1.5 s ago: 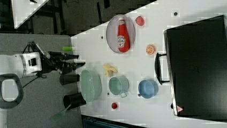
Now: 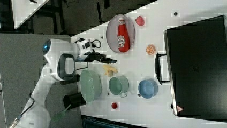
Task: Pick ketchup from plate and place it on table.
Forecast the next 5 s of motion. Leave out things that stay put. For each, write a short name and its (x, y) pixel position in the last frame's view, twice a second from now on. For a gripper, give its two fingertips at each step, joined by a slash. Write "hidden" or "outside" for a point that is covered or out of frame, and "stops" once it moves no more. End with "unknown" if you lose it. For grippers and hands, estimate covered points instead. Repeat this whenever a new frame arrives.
red ketchup bottle: (123, 36) (123, 36) (123, 36) (123, 35) (121, 35) (113, 36) (105, 37) (106, 44) (113, 55) (120, 65) (126, 68)
black robot gripper: (116, 62)/(111, 60) (120, 51)/(117, 50) (126, 42)/(123, 40) (130, 39)/(126, 37) (131, 38)/(127, 36) (122, 40)/(119, 38) (113, 42)/(110, 40) (114, 49)/(111, 48) (121, 61)/(117, 60) (128, 72)/(124, 71) (132, 75)/(129, 74)

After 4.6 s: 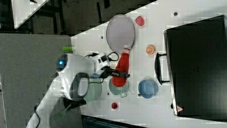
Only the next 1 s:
red ketchup bottle: (122, 68) (128, 67) (134, 66)
black robot gripper: (129, 76)/(126, 75) (133, 75)/(130, 74) (137, 74)/(134, 73)

